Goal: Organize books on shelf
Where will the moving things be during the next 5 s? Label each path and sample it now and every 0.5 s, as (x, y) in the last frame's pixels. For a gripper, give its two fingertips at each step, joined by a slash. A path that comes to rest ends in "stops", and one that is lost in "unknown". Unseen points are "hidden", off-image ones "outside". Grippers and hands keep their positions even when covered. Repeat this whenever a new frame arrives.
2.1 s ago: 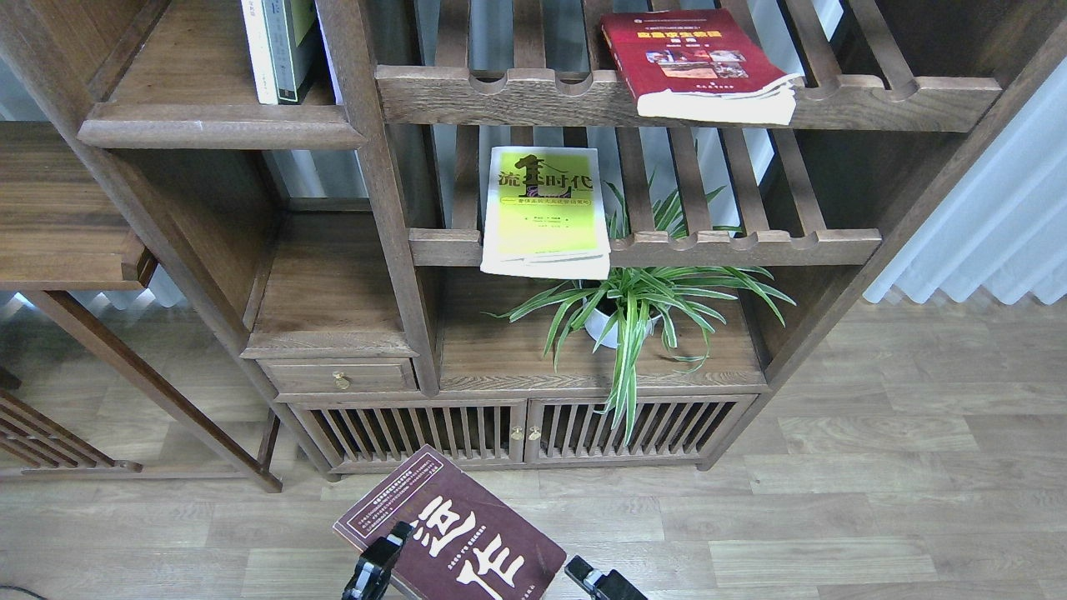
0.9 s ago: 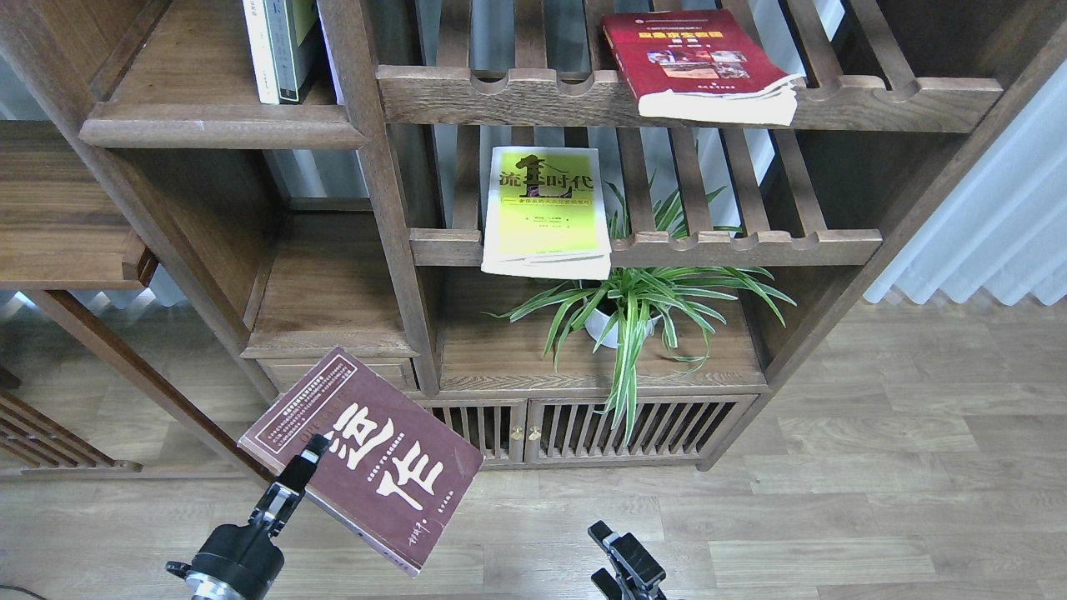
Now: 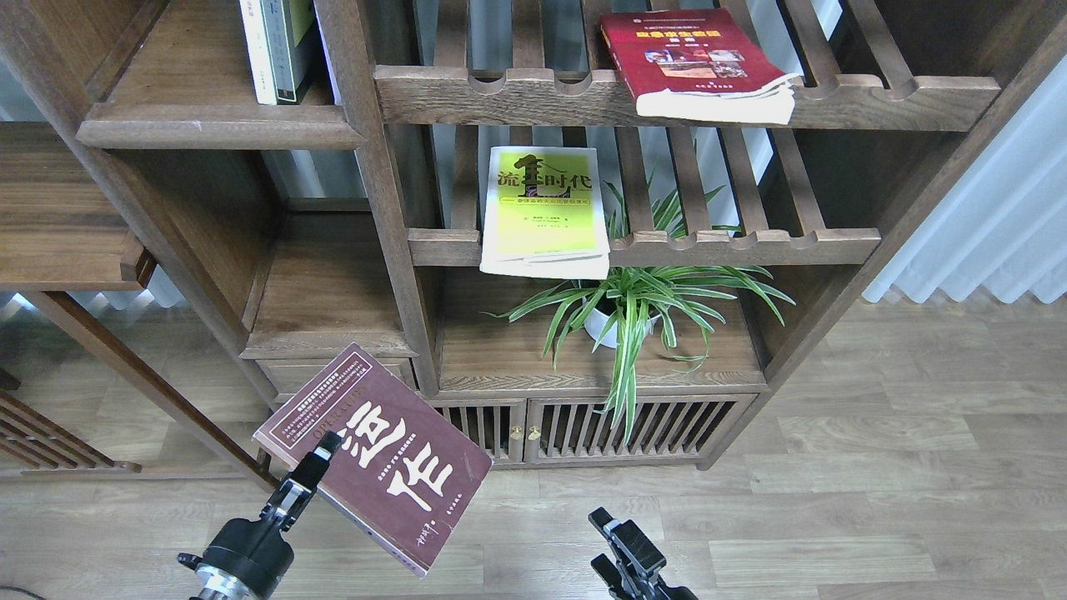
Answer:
maroon book with large white characters: (375, 457) (342, 549) (312, 598) (284, 543) (239, 467) (124, 405) (64, 249) (37, 73) (97, 0) (16, 0) (0, 0)
left gripper: (333, 433)/(335, 450) (302, 532)/(305, 547) outside (247, 537)/(251, 546) (195, 459)/(200, 475) (67, 401)/(74, 418) outside outside outside outside outside

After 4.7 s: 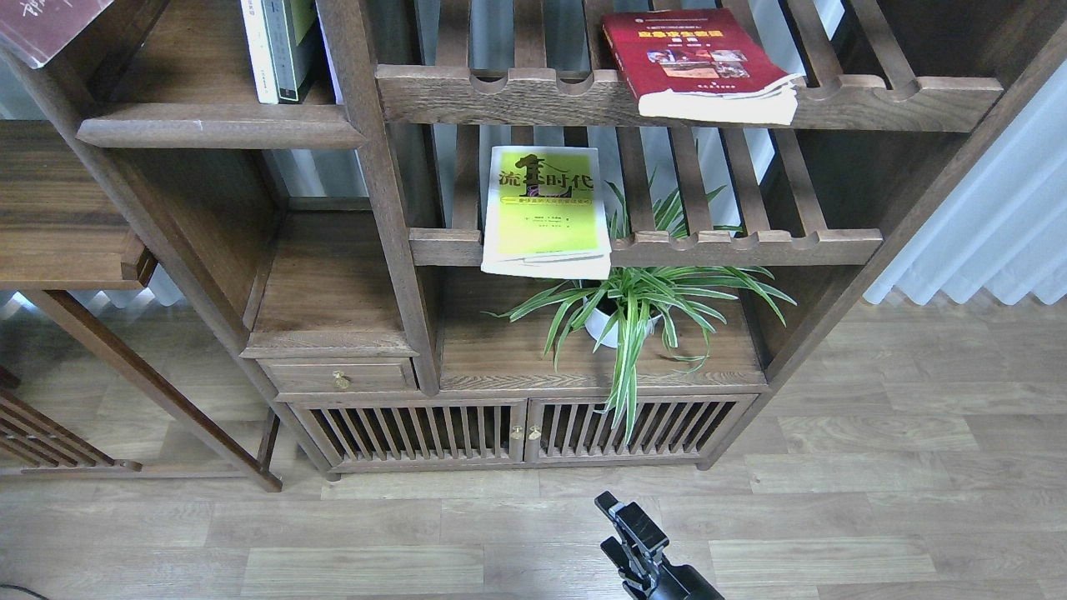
maroon book with large white characters: (0, 0) (0, 0) (39, 0) (93, 0) (159, 0) (197, 0) (201, 0) (206, 0) (209, 0) (219, 14) (234, 25)
right gripper: (602, 497)/(605, 543) (600, 496)/(603, 542) (598, 498)/(603, 545) (598, 494)/(602, 540) (597, 490)/(600, 537) (597, 483)/(598, 530) stops

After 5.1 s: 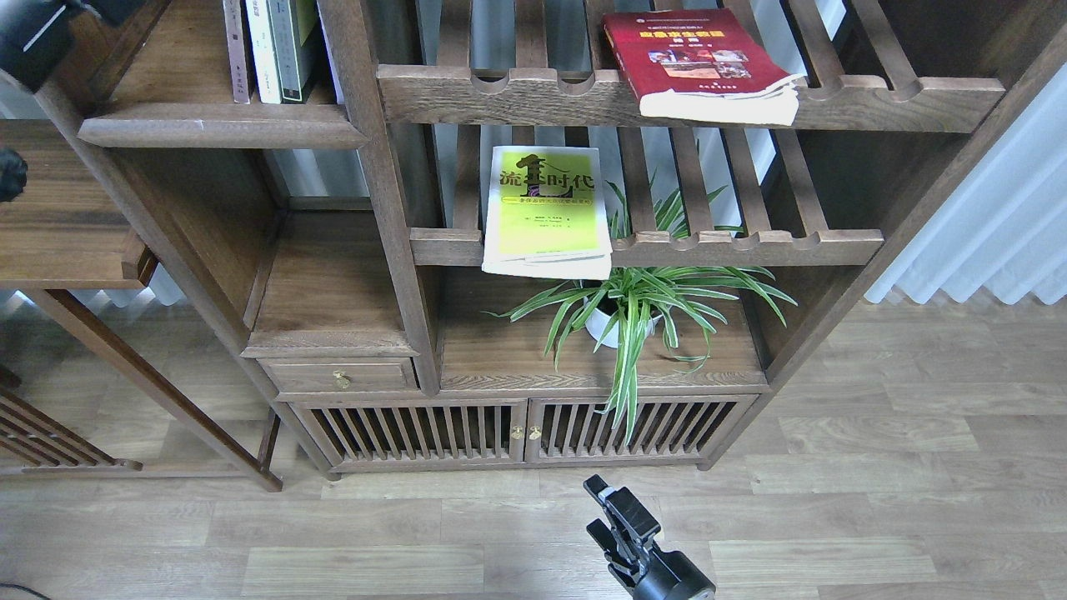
left gripper: (167, 0)/(108, 0) (145, 34)/(80, 20) (189, 156)/(139, 154) (235, 279)/(198, 290) (268, 359)/(244, 379) (295, 371)/(273, 391) (283, 382)/(267, 402) (278, 386)/(263, 406) (276, 380)/(261, 400) stops
right gripper: (590, 480)/(592, 527) (585, 475)/(587, 518) (565, 441)/(564, 483) (544, 407)/(541, 447) (530, 377)/(523, 413) (527, 368)/(518, 402) (549, 314)/(534, 353) (614, 195)/(591, 242) (642, 97)/(617, 159) (674, 65)/(650, 136) (701, 45)/(688, 118)

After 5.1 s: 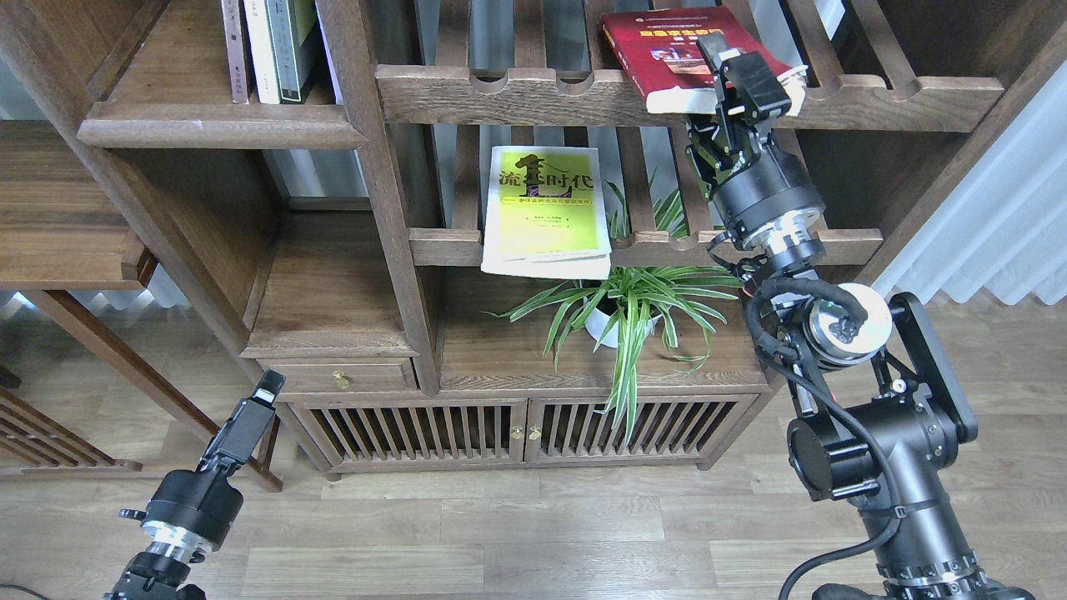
red book with cover photos: (700, 58) (712, 43) (830, 16) (924, 126) (933, 236) (788, 368) (676, 427) (576, 465) (518, 509) (505, 530) (506, 522)
left gripper: (275, 373)/(260, 393) (275, 370)/(260, 390) (273, 367)/(258, 387) (270, 367)/(256, 387) (280, 374)/(265, 393) (324, 402)/(311, 420) (370, 435)/(359, 456) (434, 456)/(434, 494) (448, 476)/(448, 512) (451, 509)/(451, 528) (444, 509)/(446, 526)
right gripper: (707, 40)/(697, 113) (712, 61)/(708, 105) (825, 30)/(815, 75) (925, 157)/(914, 198) (940, 278)/(931, 316) (799, 404)/(792, 437) (692, 457)/(690, 492) (596, 498)/(600, 529) (541, 541)/(549, 570) (523, 567)/(533, 592) (524, 569)/(534, 595)

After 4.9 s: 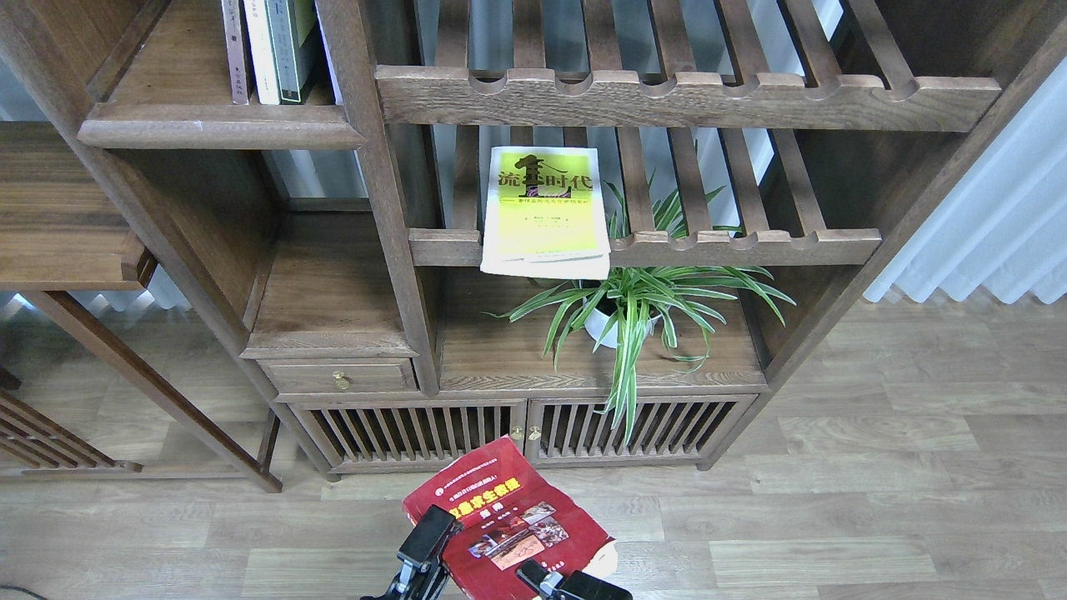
red book with cover photos: (510, 523) (494, 516) (380, 502) (322, 460) (237, 361) (160, 247) (120, 142) (85, 64) (47, 27) (8, 0) (0, 0)
left gripper: (448, 512)/(450, 528) (430, 500)/(433, 517) (327, 477)/(331, 494) (278, 439)/(283, 456) (186, 349)/(193, 368) (100, 241)/(109, 262) (45, 133)/(57, 156) outside outside outside outside
right gripper: (523, 568)/(533, 593) (526, 573)/(535, 598) (555, 546)/(552, 589) (570, 509)/(567, 551) (583, 494)/(580, 535) (594, 486)/(590, 527) (595, 482)/(591, 523) (598, 470)/(593, 510) stops

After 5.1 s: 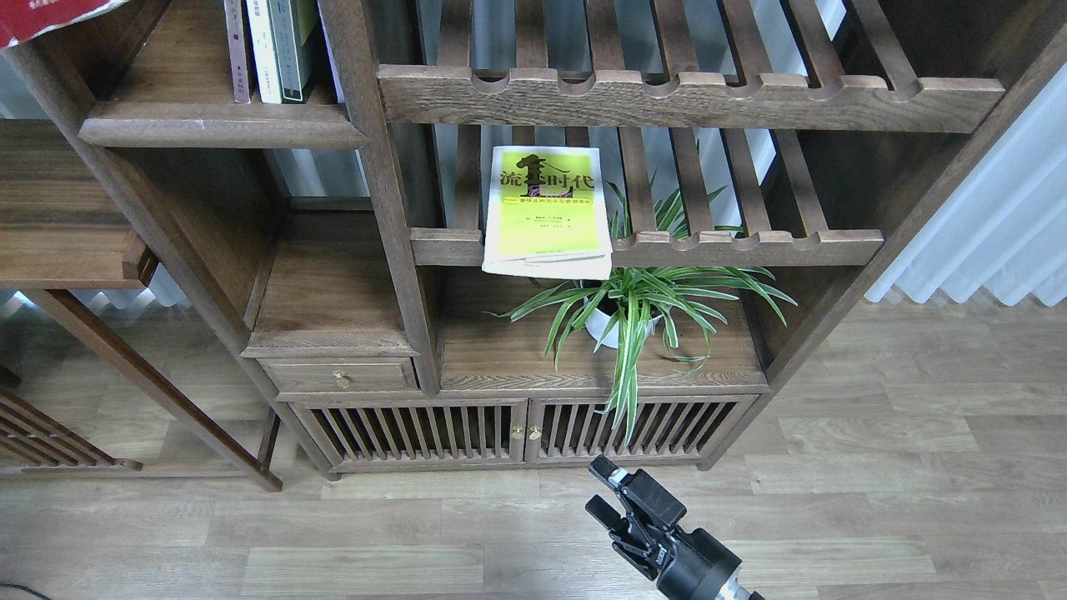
red book with cover photos: (0, 0) hidden hidden hidden hidden (193, 0) (190, 0) (185, 0) (215, 28) (213, 37) (212, 37)
left gripper: outside outside outside outside outside outside outside (188, 0)/(168, 0) (215, 0)/(188, 0) (203, 0)/(140, 0) (189, 0)/(103, 0)
right gripper: (597, 463)/(592, 503) (597, 467)/(592, 507) (597, 465)/(590, 507) (590, 465)/(583, 507) (582, 462)/(572, 503) (578, 456)/(567, 498) (575, 453)/(565, 496) (574, 452)/(564, 495) (582, 449)/(569, 491) (588, 448)/(572, 491) (603, 444)/(579, 484)

